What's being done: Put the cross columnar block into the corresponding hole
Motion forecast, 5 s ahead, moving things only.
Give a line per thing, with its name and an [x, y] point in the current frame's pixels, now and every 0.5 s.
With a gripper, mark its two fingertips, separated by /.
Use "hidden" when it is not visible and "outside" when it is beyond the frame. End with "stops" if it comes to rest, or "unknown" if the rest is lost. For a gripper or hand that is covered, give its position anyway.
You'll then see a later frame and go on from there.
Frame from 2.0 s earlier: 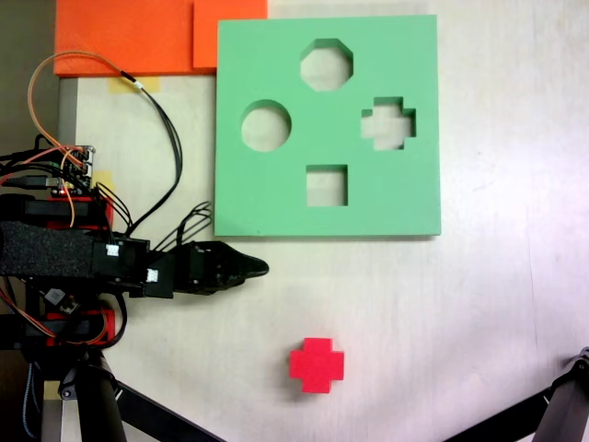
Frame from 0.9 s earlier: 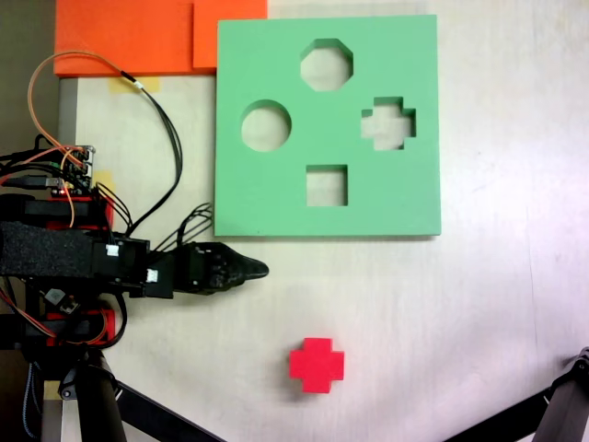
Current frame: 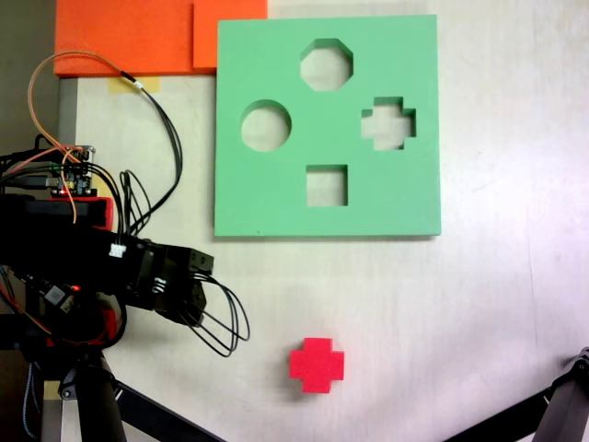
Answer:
red cross-shaped block: [317, 366] [317, 366] [317, 366] [317, 366] [318, 348] [320, 303] [323, 259] [315, 187] [334, 140] [368, 122] [377, 118]
black robot gripper: [189, 281]/[196, 324] [235, 299]/[234, 382] [288, 321]/[285, 401] [313, 337]/[309, 415] [315, 321]/[311, 395] [314, 276]/[309, 344] [312, 231]/[307, 294] [302, 159]/[298, 217] [322, 113]/[322, 170] [354, 97]/[354, 155] [364, 92]/[364, 150]

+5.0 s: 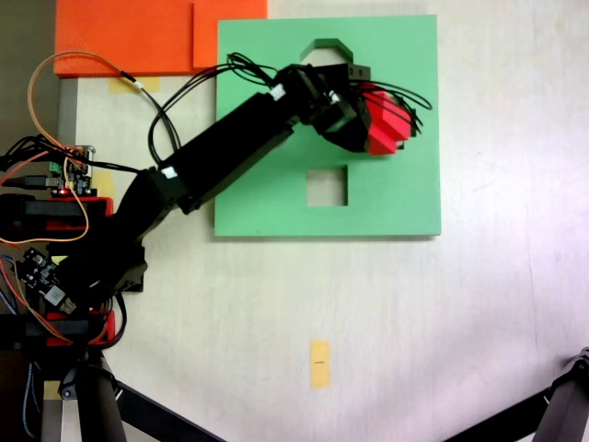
red cross-shaped block: [377, 118] [380, 114] [380, 114] [382, 111] [384, 112] [386, 113] [382, 114] [379, 115] [375, 116] [370, 119] [365, 122]

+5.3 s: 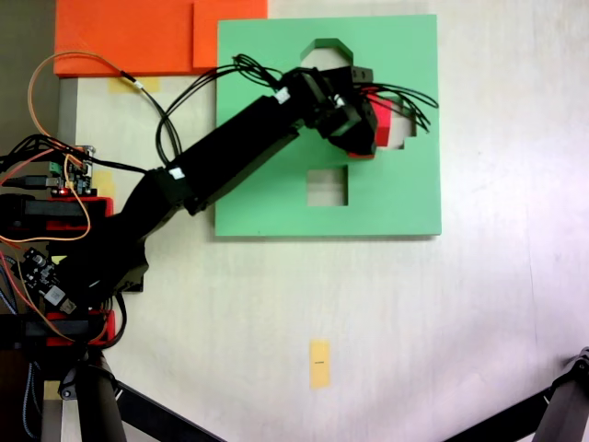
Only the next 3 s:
red cross-shaped block: [362, 124] [370, 122] [382, 117] [389, 117] stops
black robot gripper: [365, 96]/[366, 155] [373, 94]/[376, 152] [383, 90]/[386, 147] [389, 91]/[393, 148] [364, 94]/[372, 166] [305, 171]/[314, 220] [279, 266]/[284, 278]

